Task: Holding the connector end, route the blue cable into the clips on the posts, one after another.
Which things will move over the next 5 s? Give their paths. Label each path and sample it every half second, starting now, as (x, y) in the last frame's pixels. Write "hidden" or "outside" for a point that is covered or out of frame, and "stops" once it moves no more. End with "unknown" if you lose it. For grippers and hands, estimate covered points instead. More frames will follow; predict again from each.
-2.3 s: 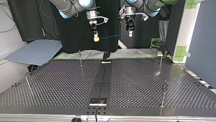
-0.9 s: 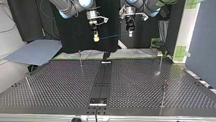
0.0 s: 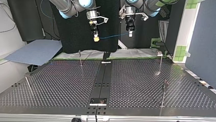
blue cable: (117, 35) (117, 35) (117, 35) (117, 35) (117, 35) (117, 35) (117, 36) (117, 36) (117, 35) (119, 38) (119, 41)
robot's left gripper: (130, 35) (130, 35) (130, 35) (130, 35) (130, 35) (130, 35) (130, 35) (132, 36) (132, 36) (134, 37) (138, 39)
robot's right gripper: (97, 39) (97, 39) (97, 39) (97, 39) (97, 39) (97, 39) (97, 39) (95, 38) (94, 37) (96, 42) (95, 47)

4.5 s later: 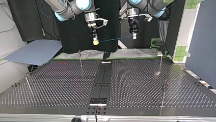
blue cable: (119, 38) (119, 41) (123, 47) (127, 51) (131, 54) (135, 59) (140, 63) (144, 68) (147, 70) (149, 73) (149, 75)
robot's left gripper: (134, 37) (138, 39) (143, 44) (149, 52) (152, 54) (159, 61) (167, 67) (174, 73) (177, 77) (180, 81) (182, 86)
robot's right gripper: (96, 42) (95, 47) (98, 51) (102, 55) (105, 58) (111, 61) (116, 65) (117, 68) (119, 71) (119, 72) (120, 73)

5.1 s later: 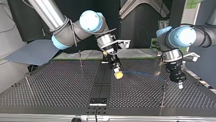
blue cable: (149, 75) (148, 75) (146, 82) (144, 84) (144, 85) (143, 86) (143, 87) stops
robot's left gripper: (180, 87) (181, 91) (179, 94) (182, 98) (182, 98) (180, 98) (182, 94) (178, 86) (174, 76) (173, 75) (170, 74)
robot's right gripper: (119, 74) (116, 76) (110, 80) (103, 84) (100, 86) stops

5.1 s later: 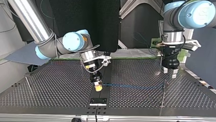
blue cable: (143, 88) (143, 88) (145, 89) (146, 88) (146, 88) (147, 88) (147, 87) (148, 84) (149, 85) stops
robot's left gripper: (169, 73) (168, 73) (166, 71) (166, 70) (157, 72) (155, 77) (151, 85) (146, 88) (150, 88) (144, 82) (142, 84)
robot's right gripper: (100, 86) (99, 86) (100, 86) (100, 85) (101, 85) (101, 85) (103, 84) (107, 84) (105, 85) (106, 85) (108, 84)

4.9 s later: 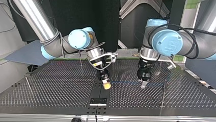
robot's left gripper: (141, 83) (144, 87) (146, 90) (146, 90) (146, 90) (147, 90) (149, 90) (149, 90) (149, 89) (150, 89) (145, 87)

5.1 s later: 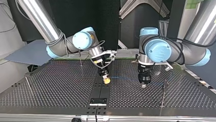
blue cable: (151, 83) (151, 82) (148, 78) (145, 76) (144, 74) (142, 71) (141, 70) (140, 70) (140, 70) (139, 70) (138, 68)
robot's left gripper: (143, 86) (136, 79) (130, 73) (125, 66) (117, 58) (113, 53) (110, 49) (109, 46) (107, 45) (106, 43) (102, 43)
robot's right gripper: (107, 79) (105, 75) (100, 68) (97, 62) (94, 58) (94, 52) (92, 50) (89, 47) (86, 43) (84, 42) (79, 42)

